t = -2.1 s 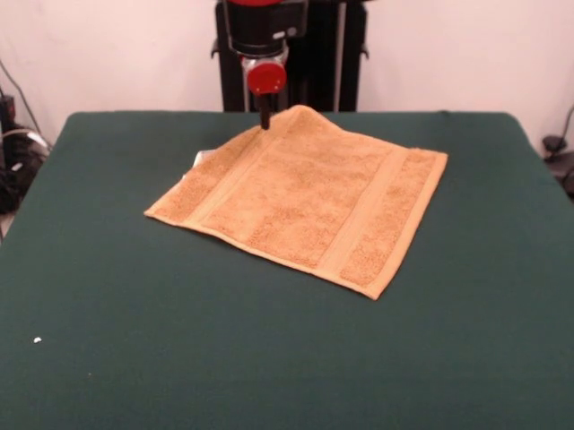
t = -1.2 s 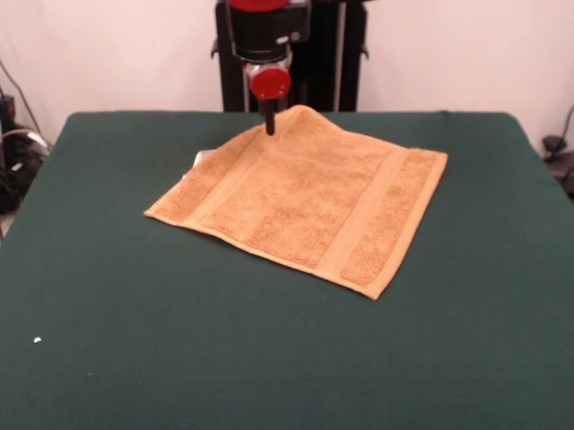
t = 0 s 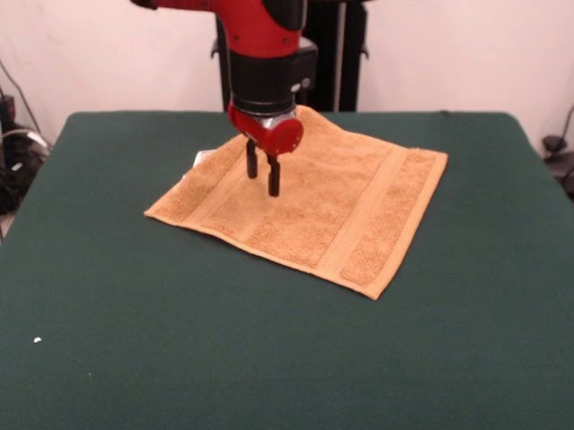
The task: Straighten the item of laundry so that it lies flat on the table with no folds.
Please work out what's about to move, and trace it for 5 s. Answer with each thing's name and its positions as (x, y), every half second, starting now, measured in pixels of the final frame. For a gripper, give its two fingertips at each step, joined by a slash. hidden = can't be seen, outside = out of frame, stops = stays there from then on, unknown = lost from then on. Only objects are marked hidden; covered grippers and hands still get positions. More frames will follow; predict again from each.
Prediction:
orange towel: (309, 198) (309, 198) (310, 199) (312, 201) (314, 202) (316, 206) (309, 205) (278, 202) (256, 202) stops
gripper: (270, 198)/(254, 184) (302, 239)/(285, 225) (343, 259)/(326, 245) (343, 263)/(327, 249) (337, 259)/(333, 255) (336, 257)/(336, 257) (328, 256)/(328, 256) (255, 246)/(255, 246) (166, 240)/(166, 240) (114, 247)/(114, 247) (114, 251)/(114, 251)

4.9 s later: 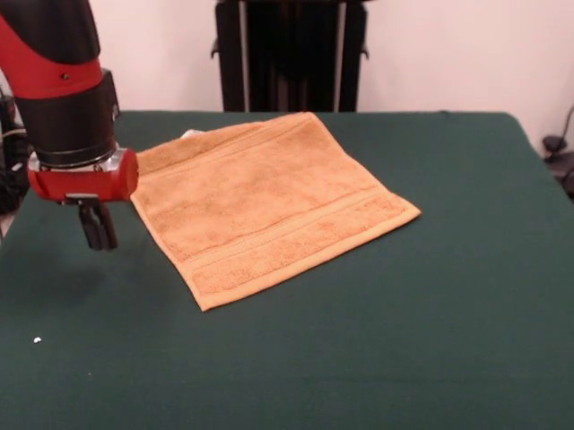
gripper: (106, 248)/(106, 248) (139, 260)/(139, 260) (184, 287)/(184, 287) (199, 298)/(199, 298) (198, 299)/(198, 299) (197, 299)/(197, 299) (209, 284)/(209, 284) (233, 236)/(233, 236) (223, 216)/(223, 216) (234, 242)/(234, 242) (242, 258)/(242, 258)

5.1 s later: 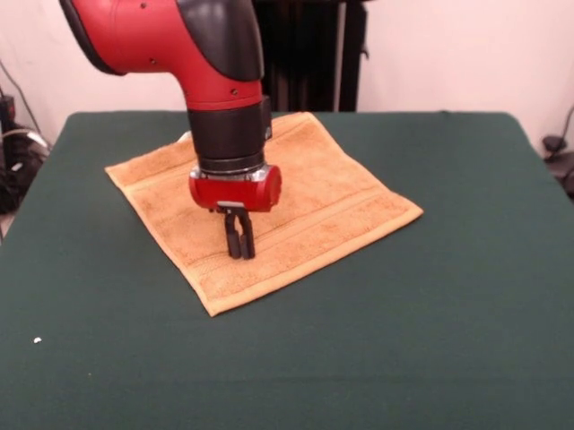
gripper: (244, 259)/(243, 259) (249, 260)/(242, 260) (254, 260)/(241, 258) (219, 214)/(195, 210) (135, 138)/(105, 130) (130, 140)/(100, 133) (169, 174)/(139, 169) (198, 209)/(167, 205) (245, 250)/(215, 247) (271, 271)/(242, 268) (272, 281)/(244, 278)

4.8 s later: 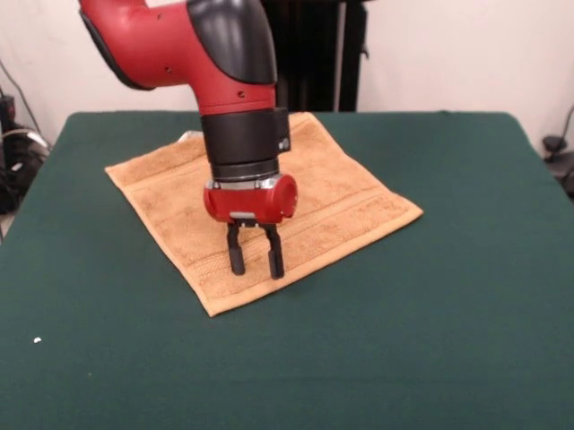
orange towel: (257, 205) (257, 207) (257, 208) (257, 208) (257, 207) (257, 208) (256, 215) (263, 257) (282, 297) (291, 308) (291, 308)
gripper: (272, 279)/(244, 276) (272, 282)/(244, 279) (255, 283)/(241, 281) (246, 283)/(246, 283) (246, 281)/(246, 281) (248, 279)/(248, 279) (252, 287)/(252, 287) (289, 350)/(289, 350) (363, 392)/(363, 392) (397, 393)/(397, 393) (402, 386)/(364, 397)

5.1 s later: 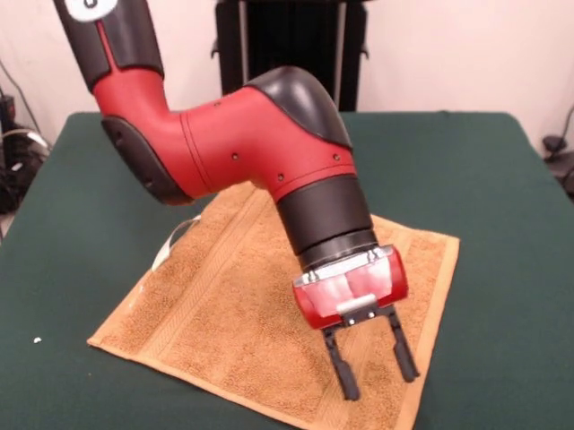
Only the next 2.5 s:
gripper: (403, 386)/(367, 397) (354, 379)/(308, 388) (291, 280)/(248, 286) (172, 141)/(136, 139) (97, 60)/(66, 54) (57, 13)/(32, 5)

